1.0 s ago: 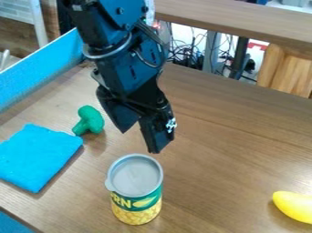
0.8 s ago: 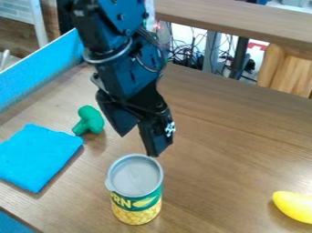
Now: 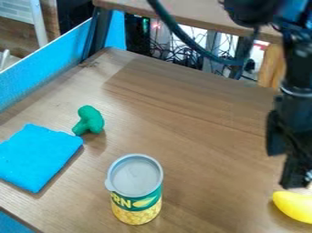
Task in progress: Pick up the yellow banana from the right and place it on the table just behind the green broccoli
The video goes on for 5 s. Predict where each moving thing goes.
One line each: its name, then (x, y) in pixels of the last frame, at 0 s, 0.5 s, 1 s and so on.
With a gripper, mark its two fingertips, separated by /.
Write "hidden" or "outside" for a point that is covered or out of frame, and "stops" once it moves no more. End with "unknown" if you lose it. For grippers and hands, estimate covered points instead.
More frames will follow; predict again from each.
yellow banana: (309, 208) (309, 208) (310, 200) (309, 199) (292, 144) (229, 90) (157, 76) (100, 74) (82, 90) (76, 102) (73, 106)
black robot gripper: (270, 155)/(288, 188) (302, 172)/(308, 208) (310, 190)/(310, 223) (309, 193)/(310, 220) (293, 146)/(300, 167) (229, 93)/(239, 110) (159, 78)/(169, 91) (105, 74)/(114, 86) (88, 89)/(97, 100) (75, 98)/(92, 109) (70, 101)/(91, 113)

